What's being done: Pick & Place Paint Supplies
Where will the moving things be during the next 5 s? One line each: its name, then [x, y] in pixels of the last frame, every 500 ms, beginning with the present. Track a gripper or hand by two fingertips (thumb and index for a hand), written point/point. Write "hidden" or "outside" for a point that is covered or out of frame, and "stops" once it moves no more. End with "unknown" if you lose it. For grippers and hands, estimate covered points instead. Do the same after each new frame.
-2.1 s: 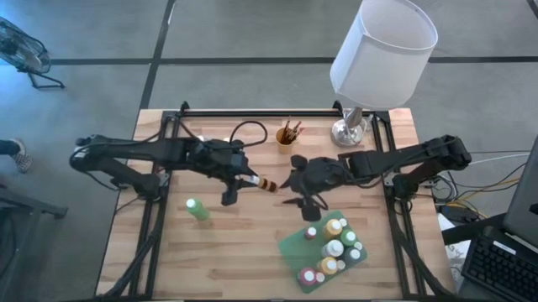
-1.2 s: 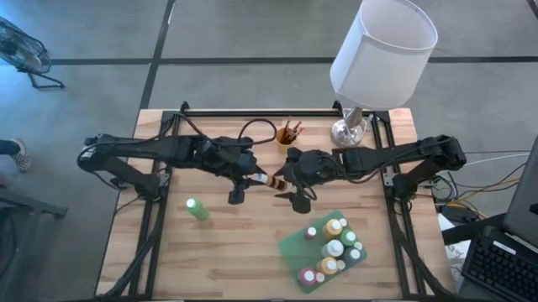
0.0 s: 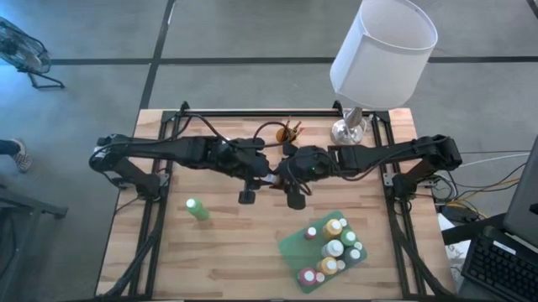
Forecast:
small brown paint bottle: [278, 180] [278, 180] [284, 180] [290, 180] [292, 182] [294, 184] stops
robot's left gripper: [273, 175]/[272, 184] [273, 175]/[272, 184] [272, 171]/[271, 183] [254, 156]/[256, 171] [265, 169]/[265, 184] [289, 174]/[288, 193] [298, 177]/[297, 196] [300, 181]/[297, 199] [305, 183]/[303, 199] [304, 186]/[303, 196] [304, 187]/[302, 196]
robot's right gripper: [270, 186]/[269, 176] [270, 185]/[269, 176] [271, 185]/[270, 176] [280, 183]/[279, 175] [285, 182]/[284, 172] [286, 191]/[284, 181] [286, 192]/[285, 182] stops

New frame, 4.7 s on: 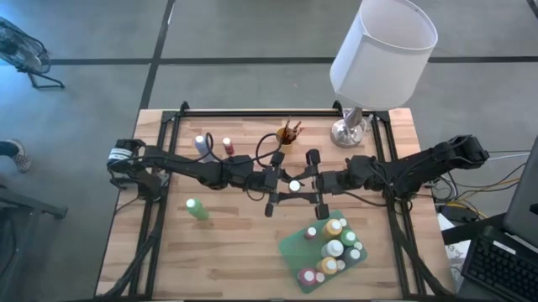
small brown paint bottle: [294, 187] [292, 188] [286, 187] [279, 187] [278, 186] [280, 184] [282, 182] [285, 183] [288, 184] [307, 216] [310, 234]
robot's left gripper: [304, 186]/[303, 196] [303, 187]/[301, 196] [279, 184]/[280, 193] [274, 187]/[275, 195] [275, 187]/[275, 196] [280, 184]/[279, 193] [281, 182]/[280, 190] [280, 181]/[280, 190] [264, 166]/[265, 183] [255, 157]/[259, 175] [258, 157]/[262, 174]
robot's right gripper: [286, 193]/[285, 183] [292, 197]/[289, 181] [303, 201]/[300, 182] [293, 197]/[291, 181] [288, 193]/[287, 176] [287, 193]/[285, 175] [286, 189]/[284, 177] [286, 185]/[285, 178] [290, 187]/[289, 180] [310, 218]/[308, 210] [312, 230]/[311, 222]

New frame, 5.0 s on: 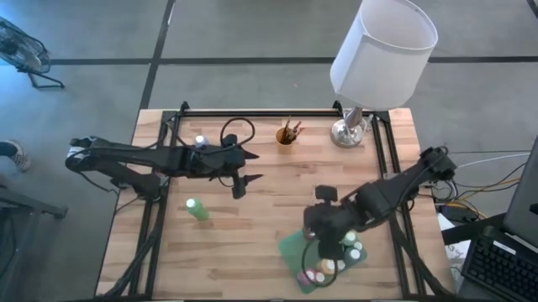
small brown paint bottle: [310, 234] [313, 245] [313, 245] [311, 243] [310, 242] [307, 241] [305, 240] stops
robot's right gripper: [312, 230]/[311, 222] [314, 246]/[315, 238] [315, 249]/[316, 242] [315, 252]/[316, 245] [313, 253]/[313, 247] [309, 250]/[311, 243] [302, 246]/[305, 239] [297, 244]/[299, 238] [298, 242]/[299, 236] [299, 240]/[300, 234] [302, 240]/[303, 234]

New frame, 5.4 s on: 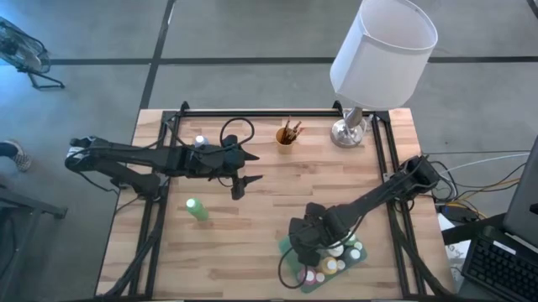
robot's left gripper: [259, 158]/[262, 176] [259, 158]/[262, 176] [259, 158]/[262, 176] [259, 158]/[262, 176] [259, 158]/[262, 176] [258, 158]/[262, 176] [251, 150]/[257, 167] [231, 135]/[241, 148] [221, 125]/[232, 136] [219, 130]/[229, 141] [221, 132]/[230, 143]
robot's right gripper: [302, 243]/[304, 230] [296, 247]/[297, 231] [288, 242]/[287, 227] [281, 238]/[277, 226] [296, 225]/[292, 217] [317, 197]/[315, 191] [313, 168]/[314, 165] [310, 163]/[311, 158] [305, 163]/[308, 153] stops

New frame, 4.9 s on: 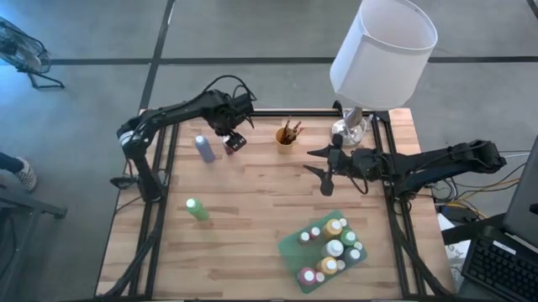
small red paint bottle: [229, 147] [229, 147] [229, 147] [229, 147] [230, 149] [237, 154] [250, 168] [260, 187] [265, 196] [276, 193] [282, 191]
robot's left gripper: [221, 132]/[231, 142] [221, 138]/[231, 147] [222, 138]/[230, 146] [223, 139]/[229, 145] [224, 140]/[228, 144] [230, 146]/[234, 150] [246, 160]/[249, 166] [252, 178]/[254, 185] [259, 187]/[260, 195] [271, 185]/[271, 192] [277, 182]/[277, 190]
robot's right gripper: [303, 165]/[306, 154] [303, 165]/[306, 154] [303, 165]/[306, 153] [303, 164]/[306, 154] [303, 163]/[306, 155] [303, 161]/[305, 154] [302, 174]/[302, 164] [295, 189]/[293, 171] [279, 202]/[276, 183] [277, 200]/[275, 183] [276, 197]/[275, 180]

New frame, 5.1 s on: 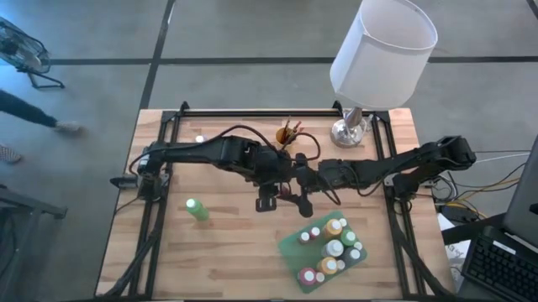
small red paint bottle: [283, 190] [285, 188] [286, 187] [286, 186] [287, 184] [294, 187] stops
human hand: outside [32, 53]/[39, 55] [62, 111]/[70, 115] [82, 181]/[87, 184] outside outside outside outside outside outside outside
robot's left gripper: [277, 182]/[277, 190] [280, 181]/[280, 190] [280, 181]/[280, 190] [283, 180]/[283, 191] [267, 157]/[270, 175] [270, 169]/[275, 186] [272, 180]/[273, 198] [292, 184]/[294, 203] [299, 182]/[301, 201] [300, 180]/[302, 199] [300, 185]/[301, 196]
robot's right gripper: [276, 197]/[276, 179] [276, 193]/[275, 181] [276, 192]/[275, 183] [276, 191]/[276, 183] [278, 189]/[278, 181] [287, 191]/[286, 183] [286, 193]/[285, 184] [285, 194]/[284, 185] stops

